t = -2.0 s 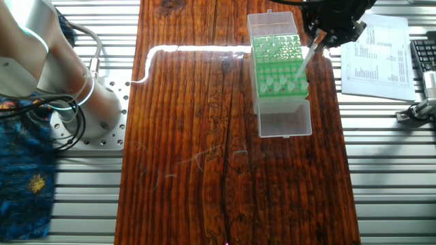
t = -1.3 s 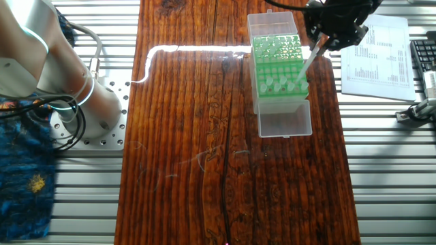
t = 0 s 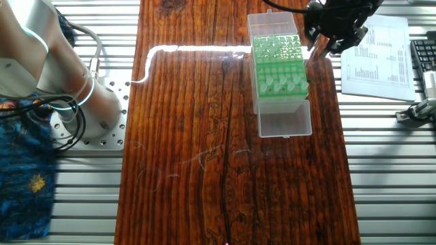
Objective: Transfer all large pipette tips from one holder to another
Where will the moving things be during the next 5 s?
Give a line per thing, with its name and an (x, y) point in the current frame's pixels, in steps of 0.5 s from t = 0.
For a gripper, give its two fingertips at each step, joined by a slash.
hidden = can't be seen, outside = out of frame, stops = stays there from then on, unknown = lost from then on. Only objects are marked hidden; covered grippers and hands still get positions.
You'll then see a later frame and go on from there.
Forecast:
gripper: (310, 50)/(317, 54) (309, 47)/(317, 52) (301, 39)/(308, 44) (297, 35)/(302, 41) (289, 28)/(294, 34) (285, 26)/(290, 31) (280, 27)/(285, 32) (282, 32)/(286, 38) (283, 35)/(287, 40) (282, 39)/(287, 44) (280, 39)/(285, 44)

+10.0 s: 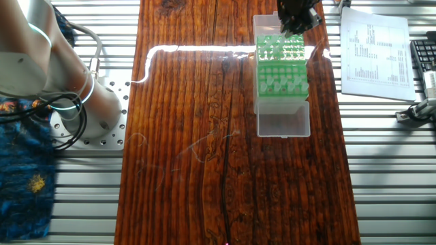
large translucent pipette tip: (278, 44) (279, 42) (284, 36) (289, 31) (295, 24) (300, 18) (296, 25) (290, 32) (280, 38) (277, 43) (277, 48)
gripper: (284, 34)/(286, 36) (285, 28)/(287, 30) (292, 22)/(294, 25) (297, 15)/(300, 18) (304, 6)/(307, 8) outside/(312, 2) (304, 7)/(307, 9) (293, 15)/(296, 18) (284, 22)/(288, 25) (281, 32)/(284, 34) (281, 36)/(284, 39)

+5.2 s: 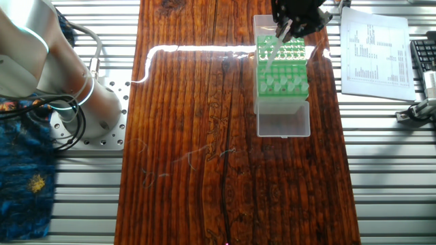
large translucent pipette tip: (276, 50) (275, 52) (275, 53) (274, 53) (274, 52) (273, 53) (271, 59) (262, 76) stops
gripper: (279, 37)/(282, 39) (279, 40)/(282, 42) (278, 40)/(281, 43) (277, 40)/(280, 43) (276, 39)/(279, 41) (276, 42)/(279, 44) (278, 42)/(281, 45) (276, 40)/(283, 46) (282, 35)/(289, 40) (289, 25)/(295, 30) (285, 23)/(290, 28)

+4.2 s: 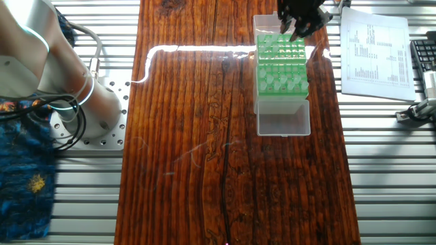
gripper: (286, 31)/(292, 36) (288, 22)/(294, 27) (280, 27)/(285, 32) (276, 32)/(281, 36) (275, 33)/(280, 37) (274, 33)/(279, 38) (273, 34)/(278, 38) (273, 36)/(279, 40) (273, 36)/(279, 40) (275, 36)/(278, 39) (275, 34)/(277, 35)

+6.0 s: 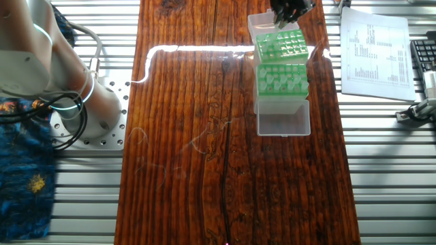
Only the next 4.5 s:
large translucent pipette tip: (274, 37) (278, 35) (282, 32) (288, 27) (294, 21) (299, 15) (299, 26) (297, 42) (296, 49) (293, 53)
gripper: (278, 25)/(280, 27) (282, 22)/(284, 24) (289, 18)/(292, 20) (296, 10)/(299, 12) (303, 1)/(306, 4) outside (304, 10)/(307, 12) (303, 27)/(306, 29) (302, 33)/(306, 35) (298, 37)/(301, 39)

